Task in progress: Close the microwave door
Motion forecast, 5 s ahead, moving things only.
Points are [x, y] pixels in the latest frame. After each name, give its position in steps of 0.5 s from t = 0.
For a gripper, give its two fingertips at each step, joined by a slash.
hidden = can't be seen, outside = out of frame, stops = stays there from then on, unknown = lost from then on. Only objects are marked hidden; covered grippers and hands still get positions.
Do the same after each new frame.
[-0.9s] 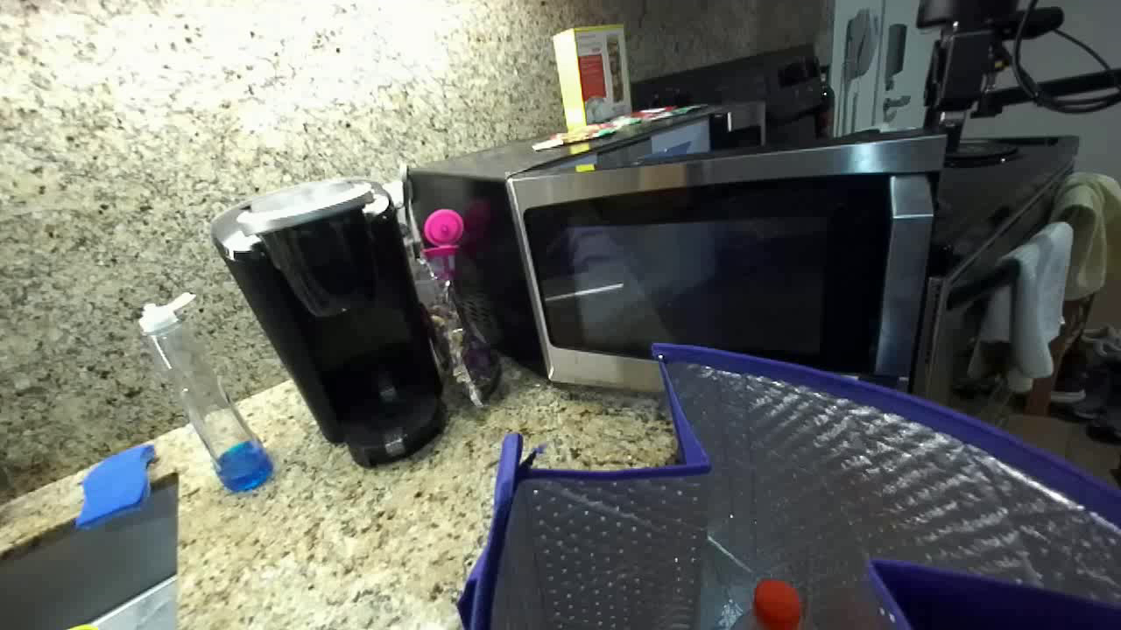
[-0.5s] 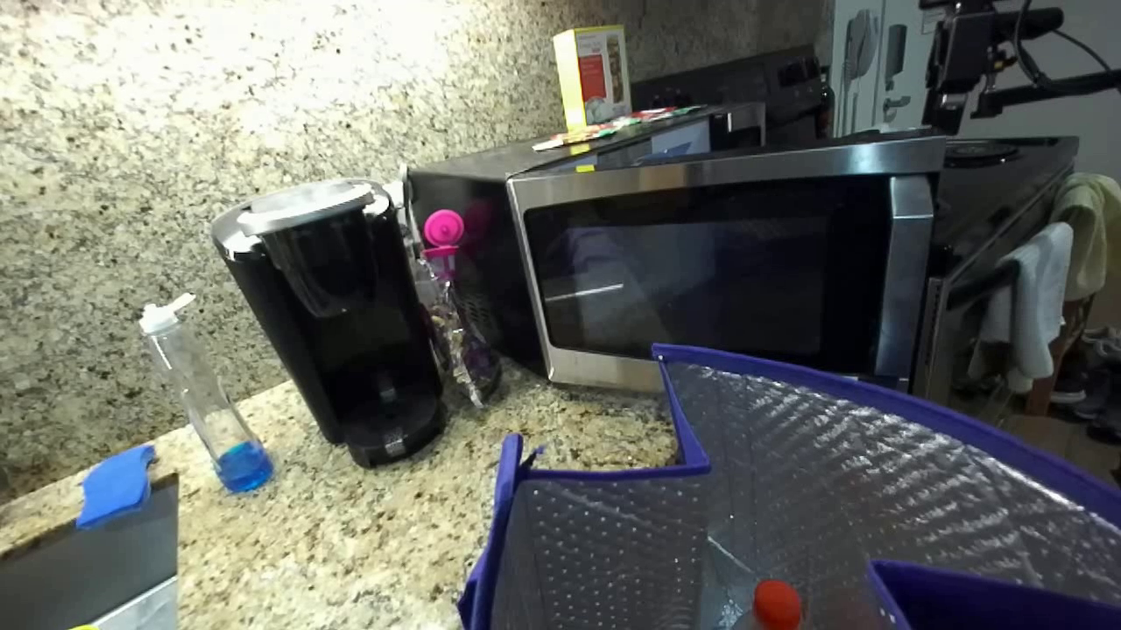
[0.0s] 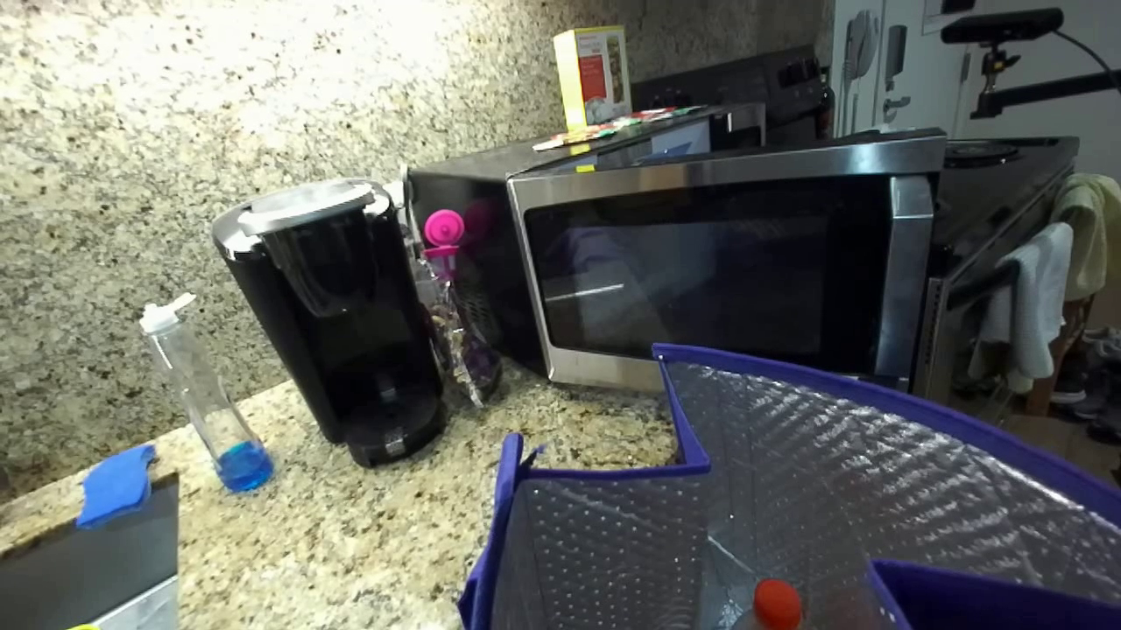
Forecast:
stainless steel microwave door: [720, 271] [720, 271] [720, 271] [720, 271] [719, 270] [712, 262] [704, 254] [674, 243] stops
black robot gripper: outside outside outside outside [712, 81]/[848, 91] [717, 121]/[841, 122] [722, 161]/[833, 152] [757, 165]/[854, 153] [808, 159]/[886, 152] [822, 166]/[878, 168] [820, 172]/[862, 179]

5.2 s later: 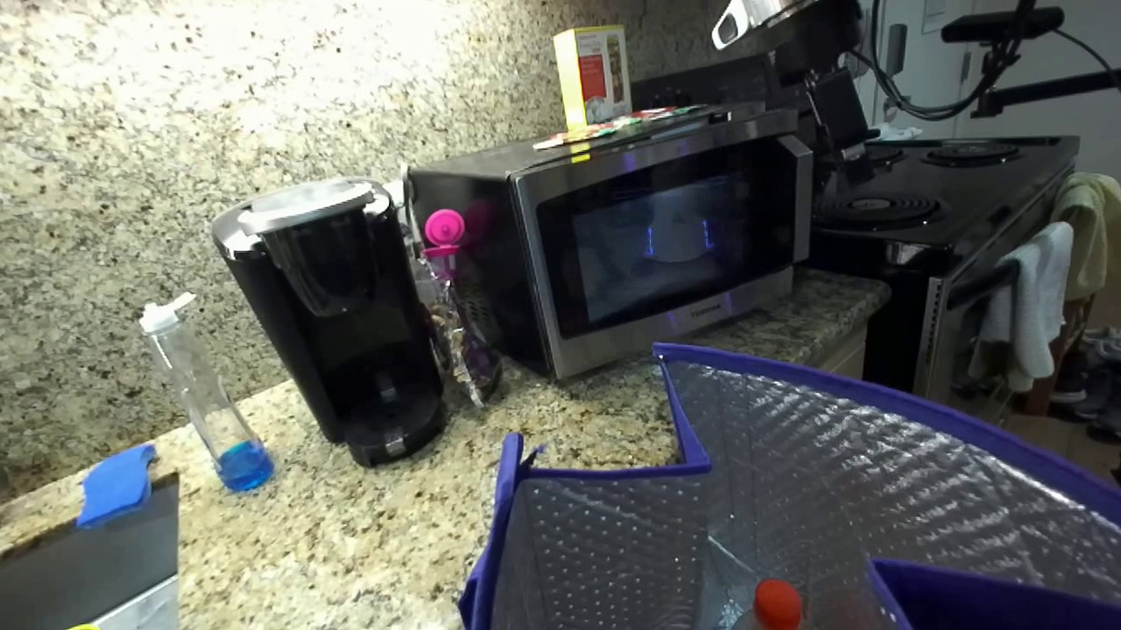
stainless steel microwave door: [666, 240] [656, 236] [652, 235] [649, 235] stops
black robot gripper: [818, 175]/[857, 182] [787, 178]/[819, 189] [762, 179]/[797, 184] [737, 180]/[777, 179] [708, 177]/[762, 164] [690, 169]/[749, 157] [687, 165]/[746, 153] [670, 164]/[732, 152] [661, 168]/[720, 157] [659, 174]/[711, 163] [701, 180]/[748, 168]

